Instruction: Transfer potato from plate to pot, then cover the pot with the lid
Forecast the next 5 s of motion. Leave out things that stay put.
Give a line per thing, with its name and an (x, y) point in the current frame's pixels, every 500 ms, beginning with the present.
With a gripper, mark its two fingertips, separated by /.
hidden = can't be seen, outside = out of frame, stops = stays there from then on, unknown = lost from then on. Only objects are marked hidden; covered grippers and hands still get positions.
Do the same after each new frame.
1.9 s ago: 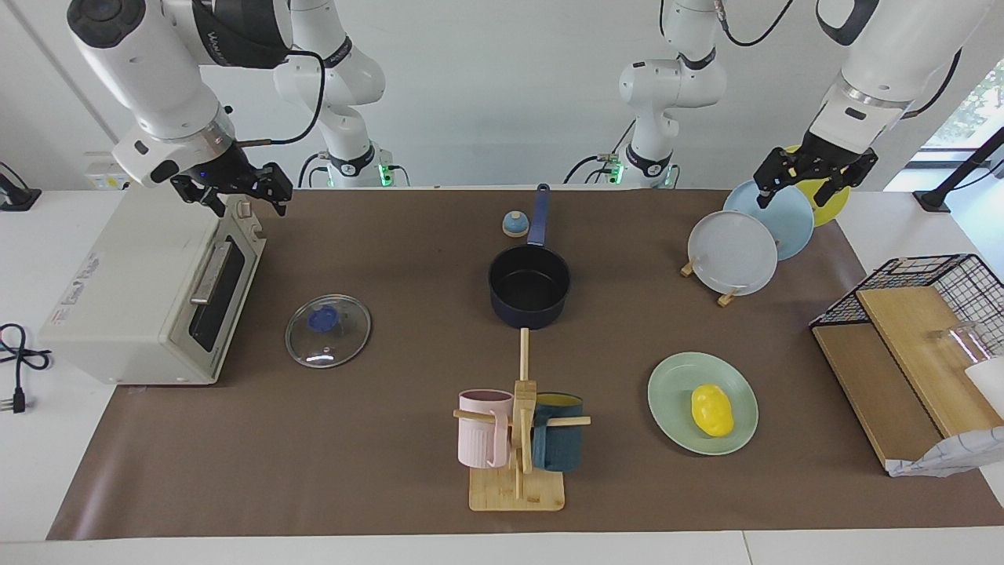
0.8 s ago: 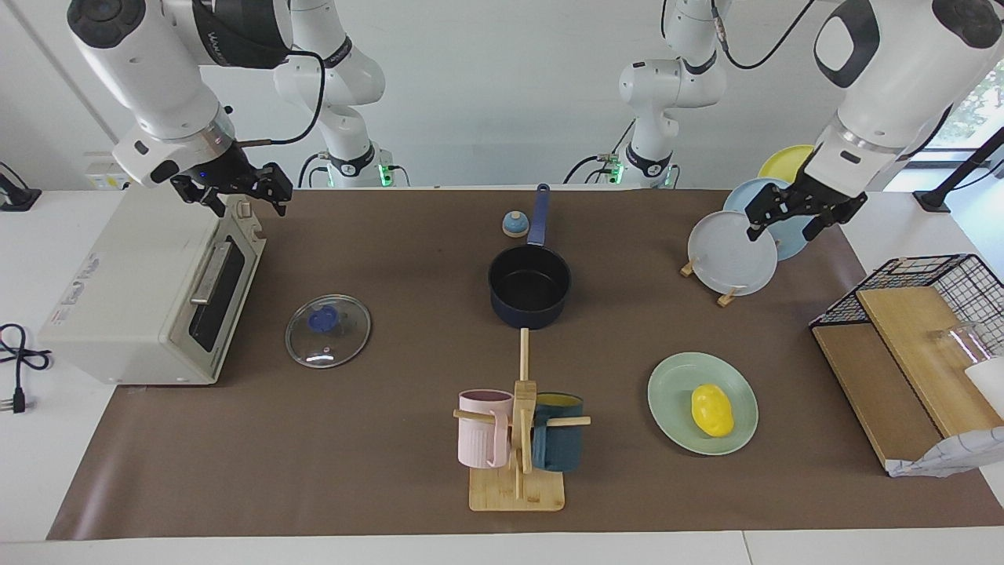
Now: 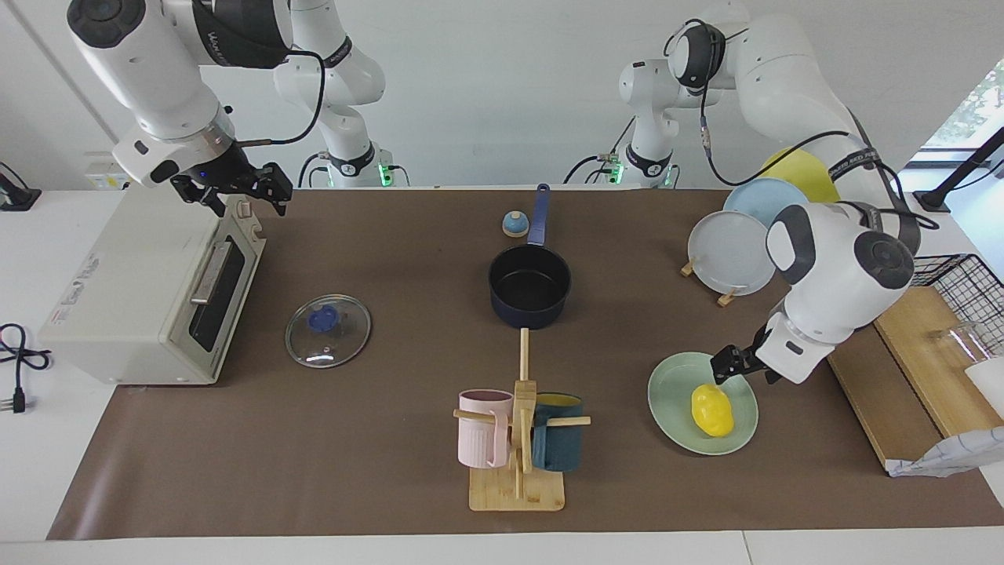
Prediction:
yellow potato: (712, 410) (712, 410) (714, 410) (714, 409) (718, 325) (620, 247) (562, 247) (543, 273) (540, 280) stops
robot's left gripper: (714, 400)/(761, 398) (702, 416)/(749, 415) (700, 417)/(745, 416) (704, 413)/(733, 412) (715, 322)/(747, 321) (607, 231)/(638, 230) (543, 246)/(571, 245) (531, 282)/(557, 280) (527, 288)/(553, 287) (520, 286)/(545, 285) (517, 287)/(542, 286)
robot's right gripper: (224, 212)/(280, 211) (224, 212)/(280, 211) (224, 212)/(280, 211) (224, 212)/(281, 211) (242, 237)/(298, 231) (283, 289)/(333, 280) (293, 305)/(341, 295) (304, 314)/(349, 302) (304, 317)/(348, 304) (298, 326)/(342, 313) (301, 327)/(344, 315)

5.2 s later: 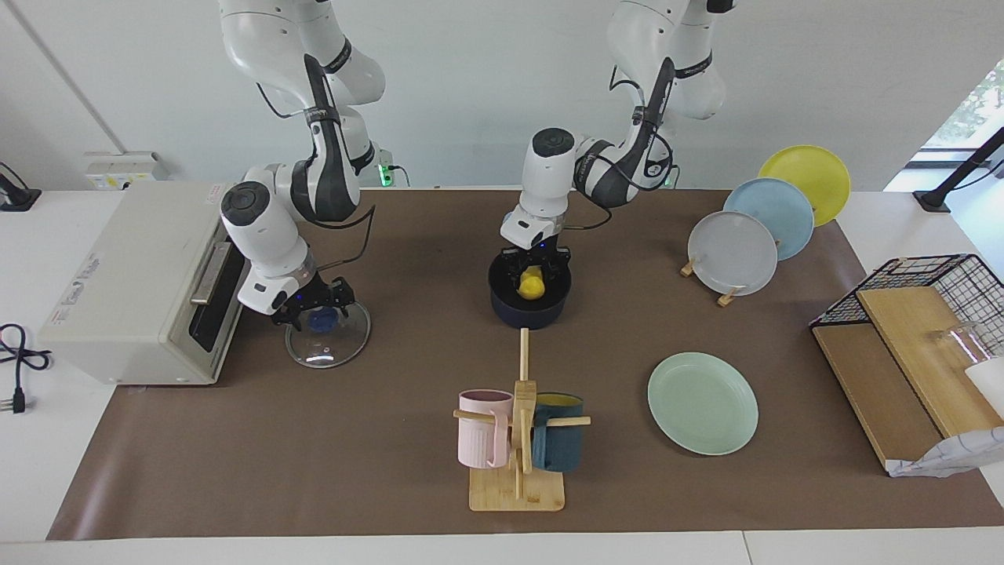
glass lid with blue knob: (328, 330) (329, 329) (339, 320) (400, 294) (483, 271) (519, 270) (527, 273) stops
robot's left gripper: (517, 287)/(543, 286) (512, 285)/(552, 282) (537, 269)/(581, 263) (646, 229)/(697, 227) (723, 204)/(776, 205) (747, 178)/(801, 178) (745, 188)/(798, 188) (739, 191)/(792, 191) stops
robot's right gripper: (301, 327)/(344, 315) (310, 327)/(340, 318) (314, 321)/(344, 311) (384, 289)/(416, 282) (482, 257)/(514, 253) (510, 267)/(540, 264) (518, 264)/(547, 262) (519, 266)/(548, 264) (519, 268)/(548, 266) stops

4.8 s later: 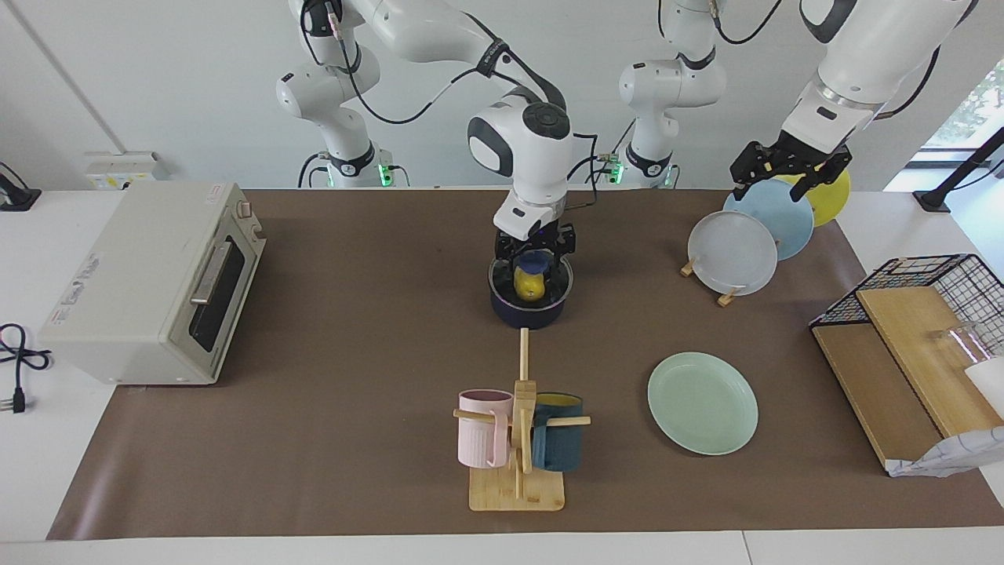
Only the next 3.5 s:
robot's right gripper: (513, 270)/(553, 266) (503, 270)/(547, 267) (414, 250)/(466, 247) (289, 224)/(346, 225) (262, 223)/(319, 224) (248, 216)/(304, 218) (239, 218)/(295, 221) (235, 221)/(291, 224)

